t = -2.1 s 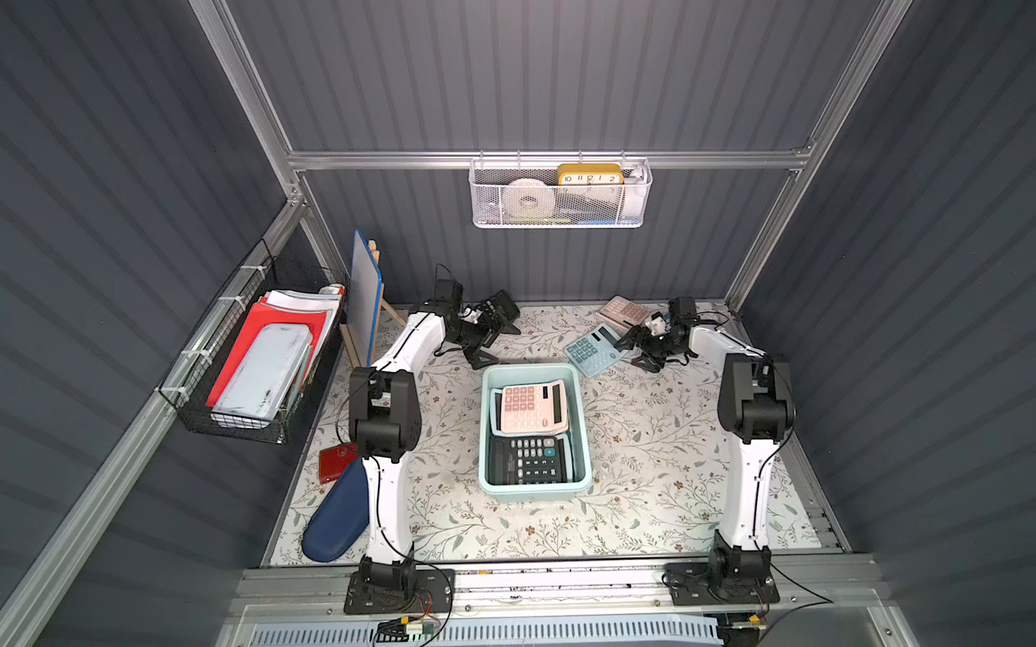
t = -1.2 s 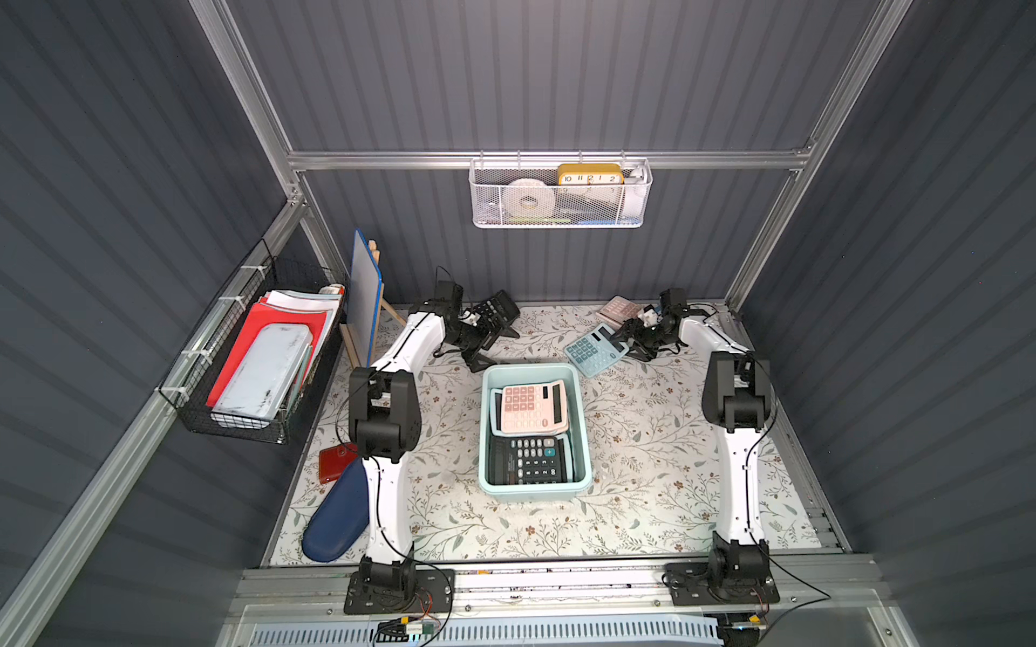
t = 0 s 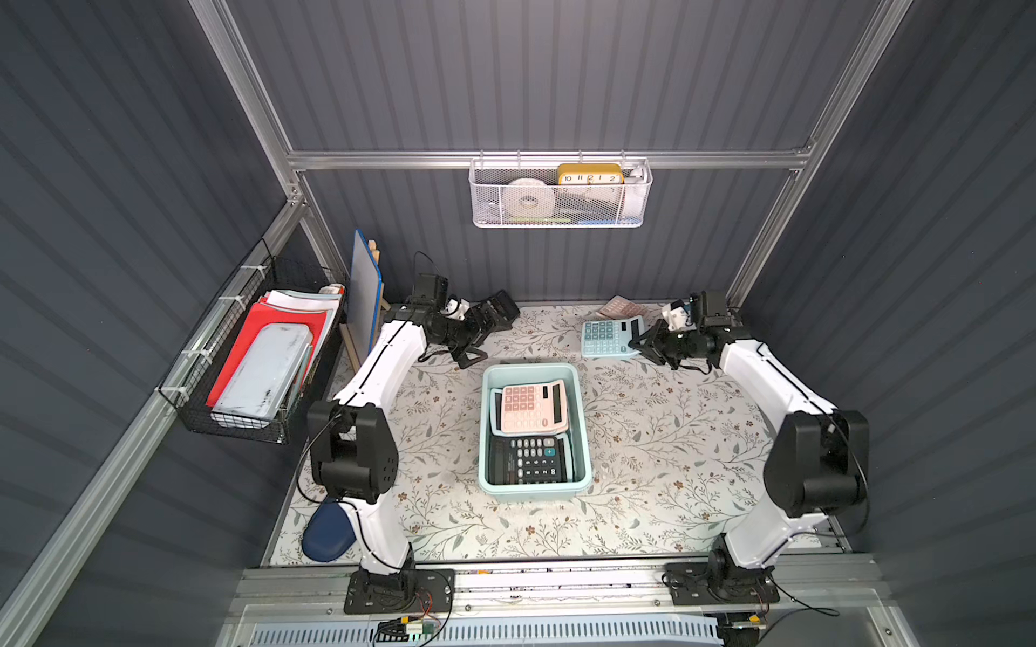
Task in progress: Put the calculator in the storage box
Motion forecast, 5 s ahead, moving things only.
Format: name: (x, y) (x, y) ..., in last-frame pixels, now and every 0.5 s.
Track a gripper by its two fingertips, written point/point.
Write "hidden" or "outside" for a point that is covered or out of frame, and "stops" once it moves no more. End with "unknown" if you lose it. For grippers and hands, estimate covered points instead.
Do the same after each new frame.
light blue calculator: (612, 336) (597, 367) (565, 414) (546, 442) (544, 446) (544, 450) (544, 455) (548, 460) (559, 465) (562, 466) (550, 463)
light blue storage box: (534, 430) (534, 430) (534, 430) (534, 430) (534, 430) (534, 430) (534, 430) (540, 432) (555, 436) (559, 437) (541, 435)
pink calculator: (533, 408) (533, 408) (533, 408) (533, 408) (533, 408) (533, 408) (533, 408) (541, 409) (564, 413) (568, 414) (547, 411)
left gripper: (503, 325)/(484, 357) (494, 328)/(477, 361) (502, 333)/(476, 366) (502, 333)/(476, 365) (504, 333)/(478, 366) (504, 343)/(478, 376) (505, 352)/(479, 386) (517, 359)/(489, 392) (546, 365)/(513, 394) (536, 362)/(503, 393) (510, 351)/(481, 382)
right gripper: (631, 340)/(635, 348) (620, 372)/(623, 378) (590, 411)/(592, 420) (570, 434)/(572, 442) (568, 433)/(571, 441) (582, 412)/(595, 425) (595, 392)/(619, 408) (611, 378)/(639, 397) (628, 372)/(654, 395) (623, 385)/(646, 411) (570, 382)/(594, 404)

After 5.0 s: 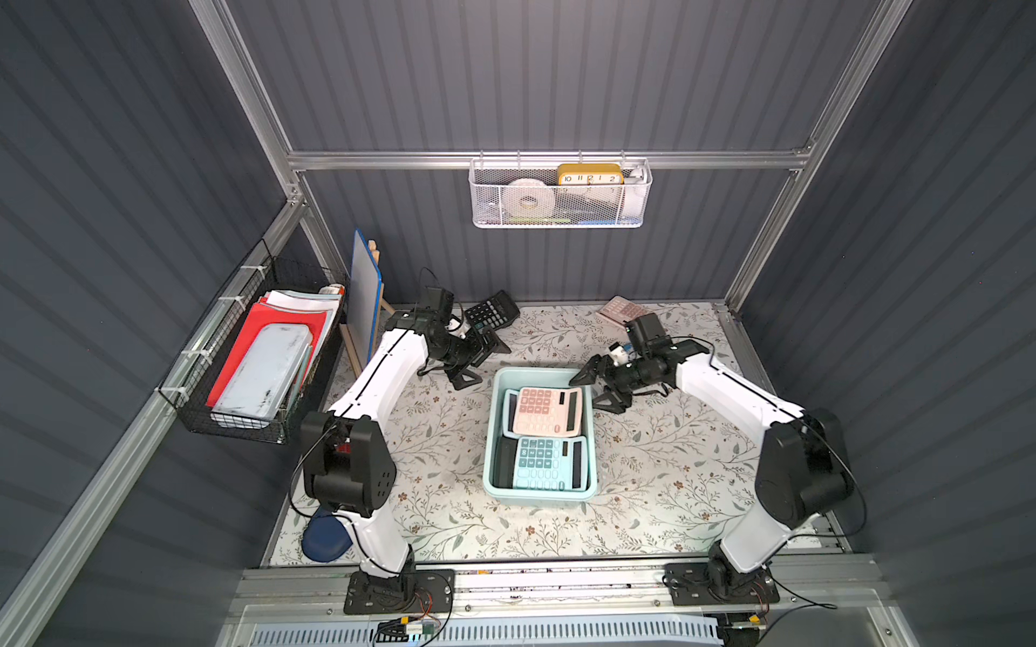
light blue calculator: (550, 463) (526, 459) stops
pink calculator: (623, 314) (623, 314) (623, 314) (623, 314) (623, 313) (623, 313) (623, 314) (614, 311) (599, 302) (583, 300) (568, 297)
light blue storage box: (541, 435) (510, 437) stops
pink calculator: (547, 411) (503, 412) stops
black calculator: (534, 464) (508, 466) stops
left gripper: (510, 351)/(481, 382) (487, 343)/(458, 375) (483, 324)/(460, 357) (479, 317)/(459, 350) (469, 319)/(448, 355) (466, 319)/(446, 356) (466, 316)/(447, 355) (490, 303)/(476, 343) (524, 288)/(515, 330) (530, 295)/(519, 331) (535, 302)/(523, 331)
right gripper: (570, 382)/(594, 404) (542, 359)/(565, 380) (610, 335)/(616, 364) (641, 326)/(636, 357) (636, 314)/(629, 339) (633, 315)/(628, 335) (632, 322)/(628, 335) (622, 325)/(619, 334) (610, 322)/(607, 332) (594, 320)/(591, 330) (578, 318)/(575, 328)

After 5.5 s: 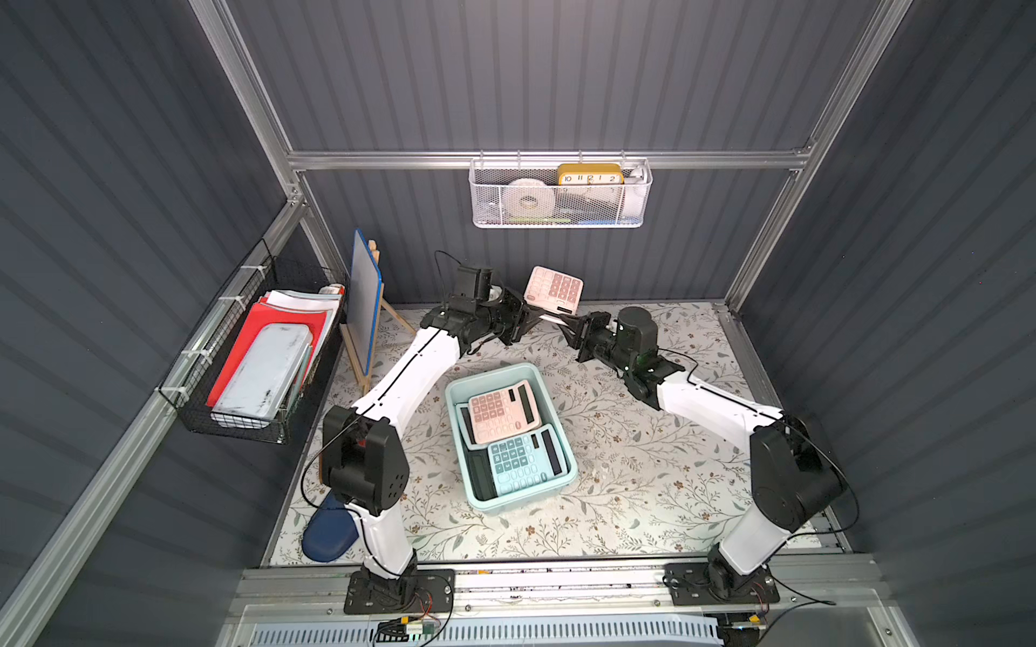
pink calculator: (552, 294) (547, 305) (539, 332) (555, 349) (569, 354) (572, 357) (568, 359) (550, 370) (521, 386) (498, 399) (498, 403)
left gripper: (541, 309)/(528, 332) (530, 316)/(527, 328) (517, 337)/(513, 348) (533, 352)/(528, 362) (544, 357)/(539, 369) (552, 357)/(543, 374) (548, 342)/(529, 370) (524, 332)/(499, 369) (496, 334)/(474, 374) (474, 338)/(453, 380) (473, 343)/(451, 385)
right gripper: (562, 315)/(559, 327) (569, 314)/(567, 340) (586, 328)/(598, 353) (593, 344)/(606, 368) (596, 340)/(609, 363) (596, 340)/(608, 357) (593, 346)/(604, 356) (574, 358)/(583, 366) (544, 372)/(550, 380) (520, 383)/(525, 391) (519, 382)/(526, 391)

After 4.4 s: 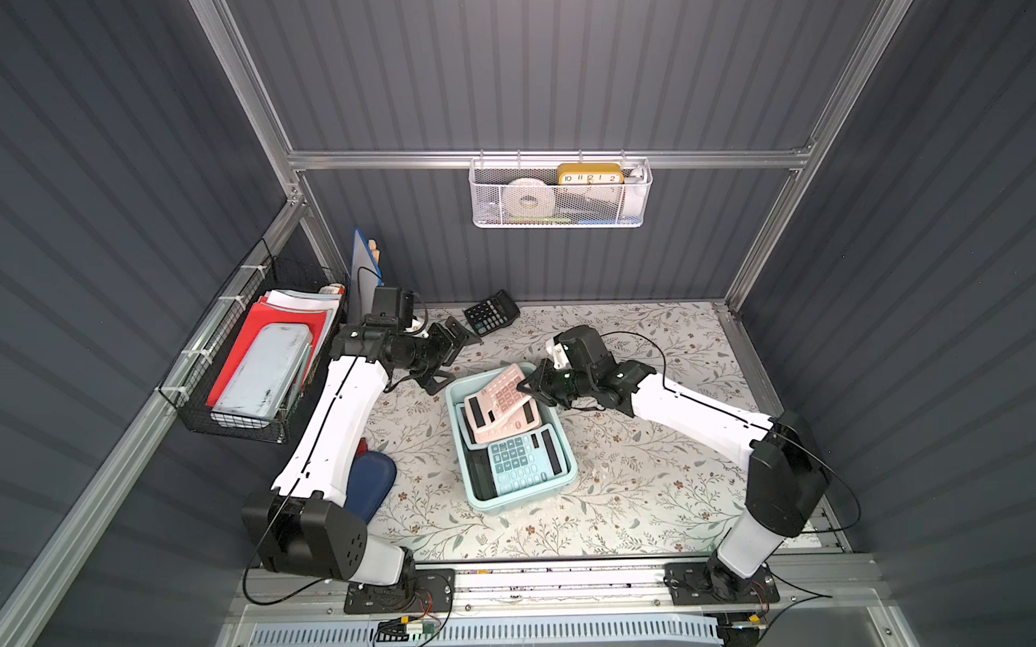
light blue calculator: (526, 459) (526, 459) (526, 459) (526, 459) (526, 459) (528, 458) (535, 453) (546, 453) (564, 453) stops
pink calculator: (499, 398) (498, 402) (497, 406) (496, 408) (496, 409) (503, 407) (528, 396) (537, 395) (548, 396) stops
light blue storage box: (510, 437) (510, 437) (510, 437) (510, 437) (510, 437) (513, 434) (528, 425) (539, 425) (556, 425) stops
pink calculator: (503, 416) (503, 416) (503, 416) (503, 416) (503, 416) (510, 413) (537, 404) (548, 404) (559, 403) stops
black calculator: (508, 466) (508, 466) (508, 466) (508, 466) (508, 466) (510, 463) (518, 451) (528, 451) (546, 453) stops
left gripper: (474, 336)/(453, 378) (473, 342)/(451, 384) (472, 347)/(449, 389) (468, 357)/(446, 399) (466, 367)/(443, 409) (480, 361)/(456, 400) (512, 345)/(488, 381) (518, 361)/(493, 396) (533, 380)/(503, 416) (514, 342)/(486, 374) (483, 317)/(466, 346)
right gripper: (520, 383)/(524, 391) (519, 382)/(526, 391) (518, 381)/(527, 390) (508, 395)/(521, 402) (495, 411)/(513, 416) (512, 395)/(531, 402) (567, 373)/(585, 384) (576, 352)/(593, 369) (567, 327)/(583, 349) (559, 303)/(570, 327) (558, 307)/(567, 331)

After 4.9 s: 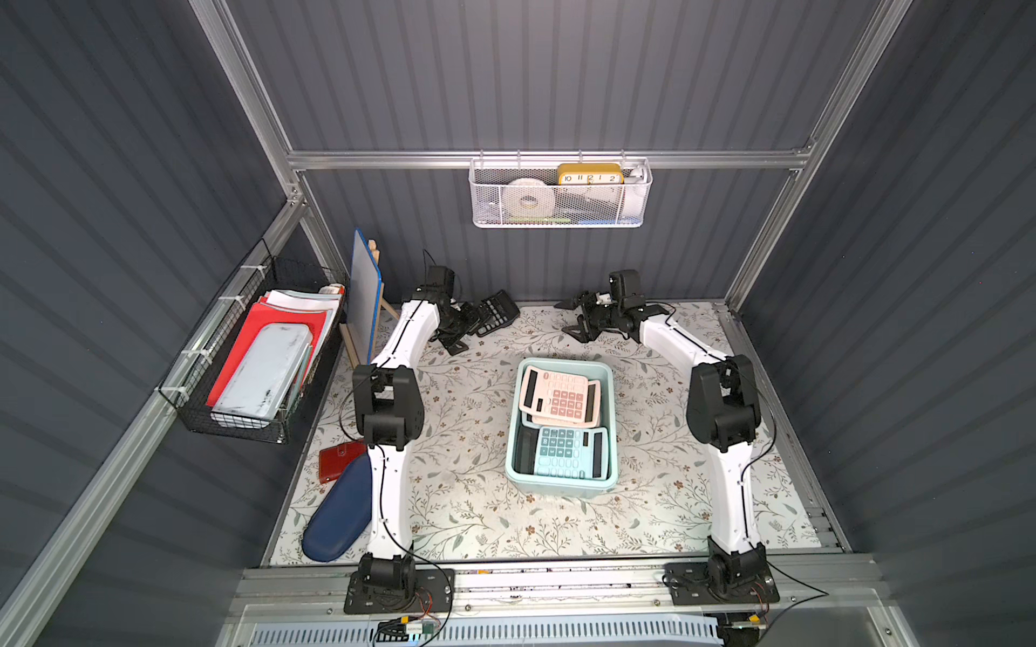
black calculator: (492, 314) (492, 314) (495, 313) (508, 311) (511, 311) (512, 311) (520, 310) (526, 309) (529, 309) (531, 309) (547, 310)
left gripper: (484, 319)/(468, 348) (477, 309)/(461, 338) (481, 307)/(467, 334) (512, 314)/(502, 340) (496, 307)/(482, 334) (486, 301)/(470, 328) (509, 304)/(495, 328) (515, 303)/(503, 328) (510, 298)/(499, 326) (502, 292)/(491, 322) (530, 296)/(520, 325)
right gripper: (555, 306)/(563, 330) (569, 311)/(581, 335) (584, 323)/(599, 344) (586, 324)/(600, 344) (582, 331)/(594, 351) (577, 335)/(588, 356) (576, 330)/(585, 349) (576, 320)/(583, 338) (578, 311)/(583, 328) (579, 303)/(583, 319) (580, 302)/(583, 319)

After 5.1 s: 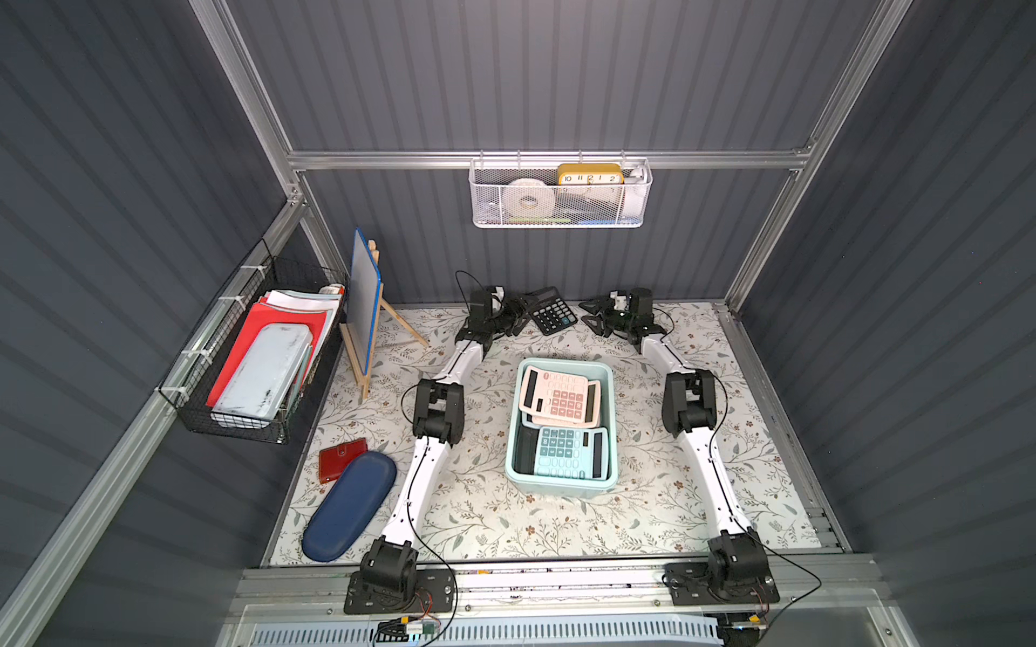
black calculator: (550, 311) (554, 311) (555, 314) (555, 314) (560, 314) (571, 314) (582, 318) (596, 324) (610, 329) (598, 359) (576, 401)
left gripper: (536, 298)/(526, 325) (542, 299)/(533, 327) (539, 309)/(533, 336) (515, 291)/(502, 319) (540, 294)/(526, 321) (554, 300)/(543, 327) (551, 306)/(540, 333) (537, 299)/(517, 325) (529, 279)/(506, 307) (525, 297)/(497, 327) (520, 319)/(490, 346)
right gripper: (580, 302)/(583, 319) (580, 304)/(583, 320) (580, 311)/(584, 325) (580, 312)/(584, 327) (580, 314)/(585, 328) (585, 314)/(589, 328) (597, 319)/(598, 330) (612, 325)/(614, 335) (625, 332)/(627, 341) (613, 357)/(615, 367) (592, 396)/(594, 406)

